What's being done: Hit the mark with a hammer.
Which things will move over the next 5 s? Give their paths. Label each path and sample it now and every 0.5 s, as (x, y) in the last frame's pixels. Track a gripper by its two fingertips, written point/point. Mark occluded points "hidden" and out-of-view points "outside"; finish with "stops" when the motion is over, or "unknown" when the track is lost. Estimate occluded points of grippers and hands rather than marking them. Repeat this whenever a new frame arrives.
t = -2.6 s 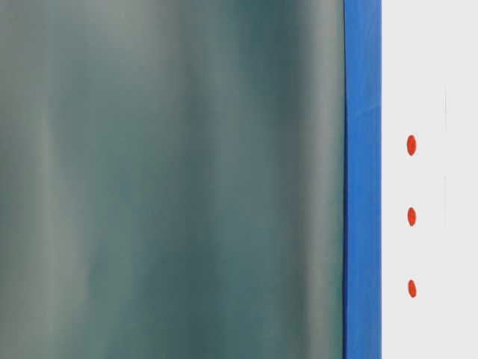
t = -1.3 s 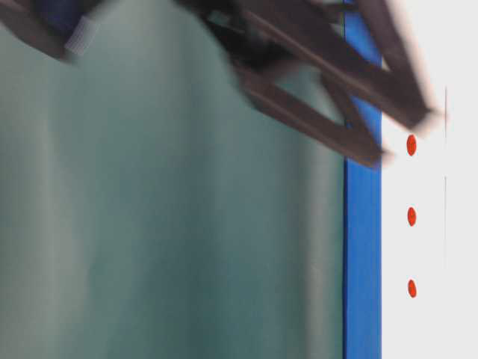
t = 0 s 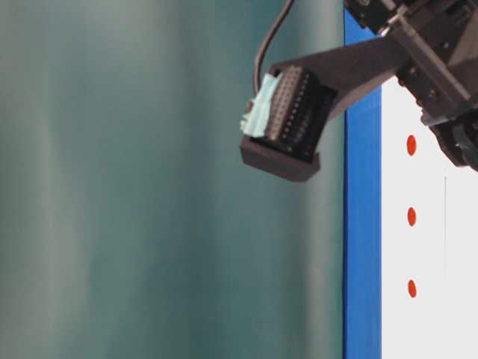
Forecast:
wooden mallet: hidden hidden (258, 236) (230, 228) (194, 219) (158, 209) (153, 206) (152, 204) (152, 204) (152, 204) (162, 204)
right gripper: outside outside (284, 236)/(273, 239) (255, 239)/(237, 241) (218, 242)/(190, 242) (181, 245)/(144, 242) (174, 242)/(139, 239) (173, 240)/(138, 238) (173, 240)/(138, 238) (173, 240)/(138, 238) (183, 239)/(147, 238)
left gripper: outside outside outside outside outside outside outside outside outside (137, 320)/(170, 307) (139, 297)/(166, 301)

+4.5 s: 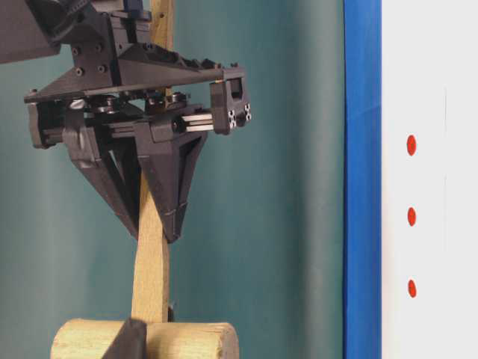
wooden mallet: (152, 204) (162, 204) (169, 204) (180, 205) (198, 206) (208, 207) (208, 207) (209, 207) (214, 203) (218, 190) (220, 181)
right gripper: (173, 240)/(138, 238) (183, 239)/(147, 238) (191, 238)/(154, 238) (220, 228)/(156, 231) (223, 209)/(177, 214) (232, 203)/(205, 205) (243, 204)/(226, 206) (244, 204)/(230, 207) (248, 200)/(236, 203) (252, 184)/(241, 188) (252, 172)/(242, 175)
left gripper: (137, 320)/(170, 307) (139, 297)/(166, 301) (147, 295)/(166, 298) (152, 296)/(169, 298) (180, 303)/(178, 294) (193, 308)/(181, 293) (193, 311)/(180, 294) (193, 312)/(180, 294) (185, 310)/(176, 292) outside outside

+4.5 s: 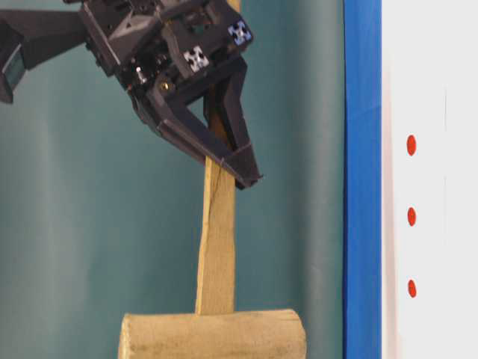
wooden mallet: (218, 191) (219, 181) (221, 172) (230, 164) (242, 156) (252, 144) (273, 121) (321, 104) (242, 70) (336, 51) (288, 58)
right gripper: (252, 185)/(241, 188) (252, 173)/(242, 176) (252, 161)/(242, 163) (261, 150)/(251, 153) (272, 140)/(263, 142) (282, 125)/(273, 128) (302, 97)/(293, 101) (349, 77)/(339, 82) (277, 32)/(267, 36) (380, 4)/(371, 8) (326, 12)/(316, 16)

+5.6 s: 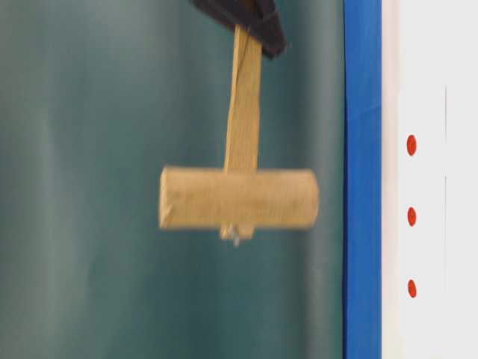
wooden mallet: (243, 101) (247, 183) (248, 188) (249, 191) (250, 192) (250, 192) (251, 192) (265, 195) (277, 201) (266, 206) (253, 210)
right gripper: (280, 53)/(270, 57) (283, 169)/(273, 173) (284, 177)/(273, 181) (285, 182)/(274, 186) (285, 182)/(274, 186) (285, 183)/(275, 186) (285, 182)/(274, 186) (284, 184)/(267, 186) (279, 188)/(253, 188) (281, 189)/(249, 190) (305, 190)/(270, 191)
left gripper: outside outside outside outside (261, 310)/(232, 313) (265, 292)/(235, 294) (264, 291)/(237, 294) (271, 295)/(247, 299) (264, 301)/(267, 309) (234, 304)/(280, 317) (218, 305)/(269, 320)

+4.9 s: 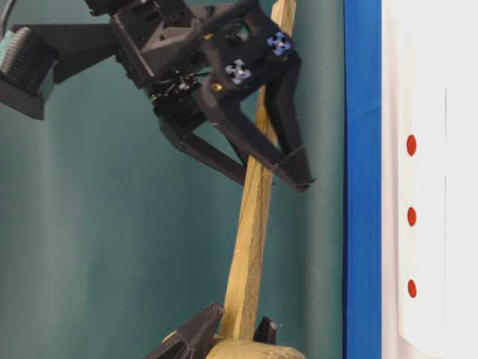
wooden mallet: (253, 209) (253, 211) (254, 212) (263, 213) (270, 200) (295, 191) (319, 181) (370, 177) (422, 179) hidden hidden
right gripper: (305, 189)/(267, 190) (306, 192)/(278, 194) (308, 194)/(288, 199) (312, 191)/(296, 196) (319, 174)/(304, 179) (349, 157)/(333, 162) (378, 140)/(362, 145) (430, 124)/(416, 130) (477, 116)/(467, 123) outside outside
left gripper: (219, 304)/(270, 319) (217, 308)/(269, 323) (216, 311)/(268, 327) (222, 319)/(294, 343) outside outside outside outside outside outside outside

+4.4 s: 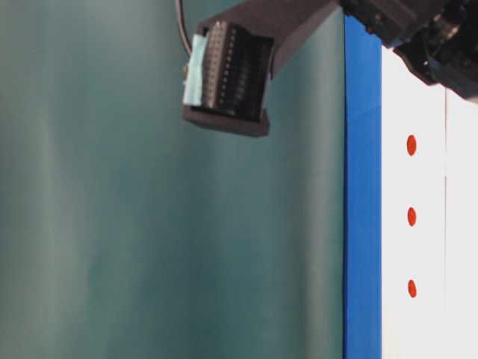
right gripper: outside outside outside outside (401, 161)/(355, 169) (277, 150)/(265, 147) outside outside outside outside outside

